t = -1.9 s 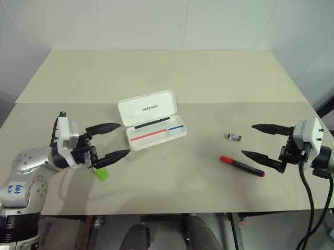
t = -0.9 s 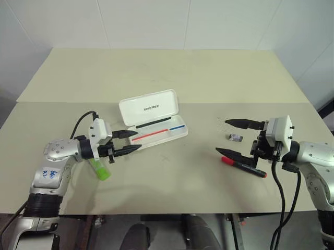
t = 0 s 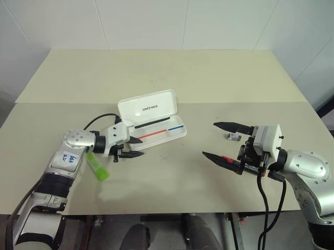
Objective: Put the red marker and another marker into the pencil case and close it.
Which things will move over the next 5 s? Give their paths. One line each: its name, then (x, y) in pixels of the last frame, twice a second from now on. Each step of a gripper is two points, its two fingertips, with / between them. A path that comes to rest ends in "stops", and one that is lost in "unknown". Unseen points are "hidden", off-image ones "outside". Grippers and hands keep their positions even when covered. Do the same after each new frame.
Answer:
white pencil case: (152, 120) (154, 121) (162, 125) (174, 133) (171, 139) (170, 140) stops
red-capped black marker: (242, 166) (242, 166) (242, 166) (242, 166) (242, 166) (242, 166) (242, 166) (242, 166) (242, 166) (242, 166) (241, 147)
left gripper: (143, 142)/(144, 154) (144, 145)/(144, 155) (146, 150)/(147, 154) (153, 157)/(154, 161) (152, 163)/(153, 167) (153, 165)/(153, 173) (155, 157)/(154, 179) (148, 145)/(148, 173) (132, 131)/(127, 162) (129, 132)/(124, 163) (126, 133)/(123, 164)
right gripper: (213, 124)/(202, 152) (213, 121)/(201, 150) (213, 114)/(201, 144) (214, 116)/(202, 146) (217, 126)/(209, 157) (217, 126)/(209, 157) (214, 125)/(208, 156) (221, 133)/(214, 160) (246, 152)/(240, 173) (243, 160)/(240, 171) (241, 144)/(239, 151)

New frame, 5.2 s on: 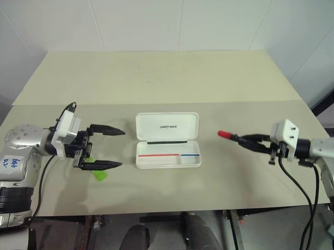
red-capped black marker: (241, 140) (184, 143) (167, 145) (169, 150) (171, 152) (172, 151) stops
green highlighter: (93, 167) (93, 167) (93, 167) (93, 167) (93, 167) (95, 167) (95, 166) (95, 166) (98, 163) (89, 152) (83, 132)
left gripper: (125, 133)/(122, 164) (116, 135)/(117, 163) (120, 136)/(121, 164) (122, 137)/(125, 166) (118, 137)/(125, 164) (97, 147)/(118, 157) (79, 158)/(112, 154) (78, 166)/(110, 161) (88, 165)/(107, 162) (84, 154)/(95, 152) (78, 134)/(90, 133)
right gripper: (241, 137)/(239, 143) (184, 139)/(183, 147) (168, 140)/(167, 148) (168, 138)/(170, 153) (166, 126)/(169, 155) (180, 121)/(183, 150) (191, 116)/(194, 145) (190, 115)/(195, 144) (191, 114)/(195, 144) (193, 115)/(196, 144) (198, 116)/(200, 145)

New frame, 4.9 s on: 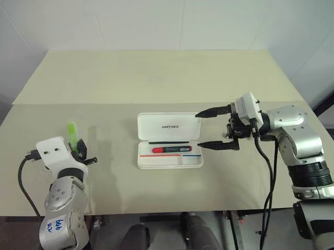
green highlighter: (74, 140) (116, 102) (155, 129) (173, 156) (164, 157) (162, 158) (161, 161) (161, 161) (161, 161) (159, 161) (157, 161)
small purple-grey eraser: (233, 136) (234, 137) (234, 137) (234, 137) (234, 137) (234, 137) (234, 137) (234, 137) (234, 137) (232, 135) (225, 137)
left gripper: (70, 142)/(81, 139) (113, 102)/(123, 107) (153, 125)/(157, 137) (169, 150)/(172, 163) (163, 152)/(165, 164) (161, 151)/(162, 165) (160, 148)/(160, 172) (166, 141)/(166, 167) (159, 111)/(158, 141) (149, 110)/(149, 141) (149, 110)/(150, 142)
right gripper: (195, 116)/(197, 145) (211, 114)/(209, 144) (234, 114)/(226, 142) (240, 118)/(229, 146) (239, 118)/(228, 146) (240, 116)/(228, 144) (240, 116)/(228, 144) (233, 116)/(223, 141) (235, 120)/(228, 139) (229, 129)/(223, 145) (223, 134)/(220, 140)

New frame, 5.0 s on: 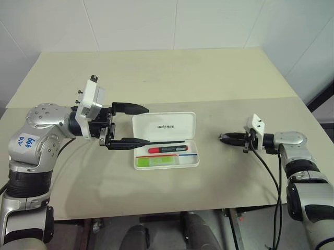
white pencil case: (166, 141) (166, 141) (166, 141) (166, 141) (168, 141) (171, 141) (171, 141) (171, 141) (171, 141) (171, 143) (171, 152)
small purple-grey eraser: (225, 137) (207, 138) (199, 147) (190, 157) (191, 159) (192, 161) stops
left gripper: (149, 110)/(150, 142) (140, 130)/(142, 157) (141, 133)/(144, 160) (142, 135)/(146, 162) (140, 133)/(144, 160) (137, 131)/(142, 157) (128, 135)/(131, 144) (115, 112)/(117, 114) (129, 113)/(131, 114) (151, 116)/(152, 118) (156, 132)/(157, 135)
right gripper: (223, 134)/(220, 140) (205, 134)/(202, 141) (196, 144)/(194, 151) (187, 153)/(185, 161) (195, 142)/(193, 157) (206, 128)/(204, 153) (232, 120)/(222, 143) (231, 118)/(221, 141) (231, 114)/(219, 138) (228, 117)/(216, 141) (227, 118)/(215, 141)

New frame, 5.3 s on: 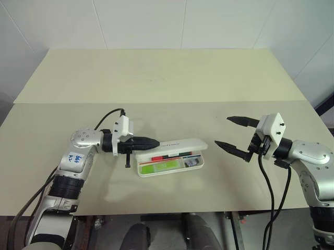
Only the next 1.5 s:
left gripper: (159, 142)/(160, 144) (165, 156)/(166, 159) (167, 146)/(168, 148) (127, 126)/(134, 141)

